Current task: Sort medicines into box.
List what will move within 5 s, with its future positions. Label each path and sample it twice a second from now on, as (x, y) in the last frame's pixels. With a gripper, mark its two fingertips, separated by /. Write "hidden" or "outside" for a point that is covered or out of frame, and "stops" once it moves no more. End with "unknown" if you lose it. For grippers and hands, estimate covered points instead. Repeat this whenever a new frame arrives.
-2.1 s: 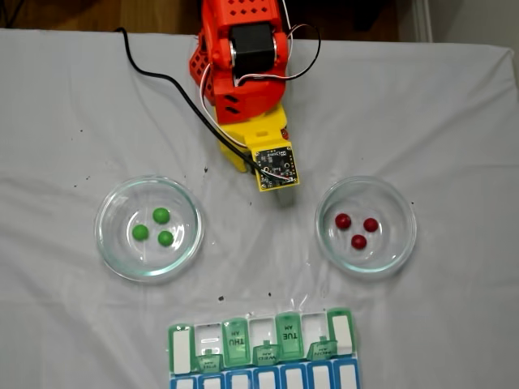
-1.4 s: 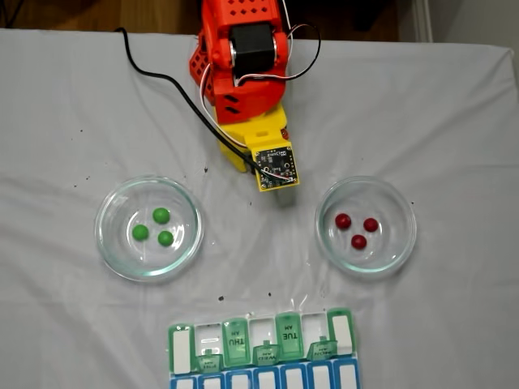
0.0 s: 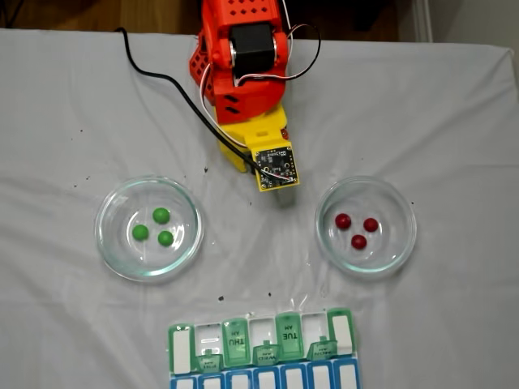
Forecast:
gripper: (239, 154)/(245, 153) (239, 154)/(245, 153) (240, 154)/(241, 154) (268, 182)/(268, 182) (315, 210)/(315, 210) (345, 185)/(345, 185) (349, 201)/(349, 201) (349, 206)/(368, 222) (350, 206)/(371, 225) (345, 205)/(365, 226) (353, 198)/(374, 218)

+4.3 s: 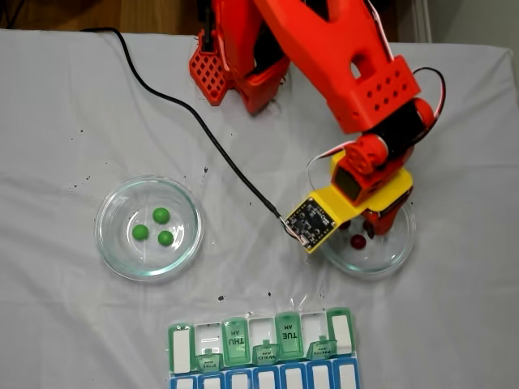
red ball pill: (358, 241) (358, 241) (358, 241) hidden hidden hidden hidden hidden hidden hidden (377, 218)
red ball pill: (343, 221) hidden hidden (344, 206) (348, 202) (351, 205) (349, 205) hidden hidden hidden hidden
gripper: (344, 205)/(363, 225) (349, 203)/(369, 224) (352, 198)/(371, 219) (356, 194)/(369, 207) (357, 183)/(373, 198) (363, 186)/(369, 192) (363, 216)/(370, 222) (338, 258)/(345, 266) (308, 323)/(313, 332) (312, 314)/(318, 322) (312, 320)/(318, 328)

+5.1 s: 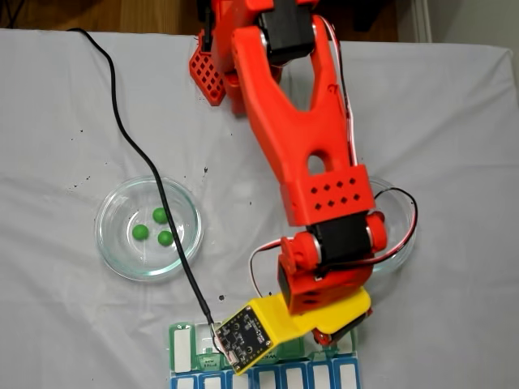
clear glass bowl: (367, 225) (366, 226) (365, 226) (364, 226) (364, 227) (363, 222) (362, 218) stops
gripper: (314, 324)/(320, 332) (311, 326)/(330, 353) (320, 270)/(321, 271) (334, 223)/(334, 223) (331, 203)/(348, 216) (330, 188)/(354, 207) (330, 179)/(348, 196) (333, 175)/(345, 188) (343, 169)/(355, 182) (338, 166)/(350, 180) (333, 165)/(339, 172)

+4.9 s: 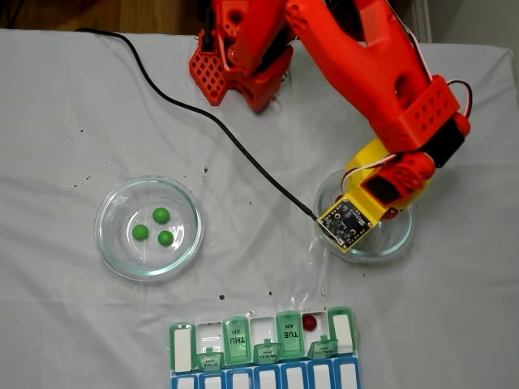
red ball pill: hidden hidden hidden hidden (256, 313) (260, 324) (260, 328) (260, 327) (263, 336) (262, 333) (262, 331)
red ball pill: (342, 202) (342, 203) hidden hidden (337, 237) (335, 241) stops
clear glass bowl: (363, 215) (364, 216) (364, 227) stops
gripper: (333, 165)/(343, 177) (341, 174)/(347, 180) (350, 221)/(358, 228) (265, 291)/(271, 299) (255, 305)/(260, 313) (260, 321)/(264, 329) (260, 325)/(265, 334) (261, 320)/(265, 328) (265, 336)/(270, 345) (267, 350)/(277, 366) (286, 331)/(286, 331)

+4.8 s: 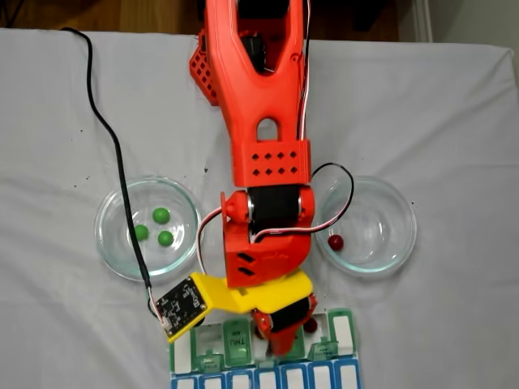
red ball pill: (336, 242) (336, 243) (336, 243) hidden hidden hidden hidden hidden (343, 250) (301, 281) hidden
gripper: (269, 344)/(273, 351) (340, 267)/(340, 267) (343, 229)/(354, 238) (331, 246)/(349, 262) (330, 253)/(344, 264) (331, 260)/(344, 268) (322, 258)/(336, 267) (323, 266)/(332, 272) (323, 249)/(331, 256) (295, 283)/(302, 292) (206, 326)/(211, 337)

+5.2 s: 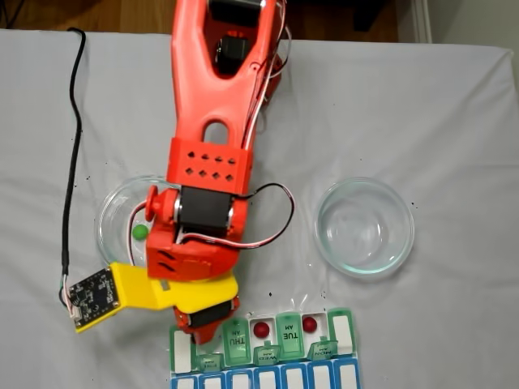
gripper: (194, 325)/(198, 336) (209, 336)/(213, 346) (211, 338)/(220, 361) (184, 291)/(185, 292) (158, 241)/(159, 243) (151, 221)/(163, 240) (158, 226)/(172, 243) (158, 239)/(171, 258) (163, 238)/(178, 258) (173, 234)/(187, 251) (173, 239)/(186, 254)

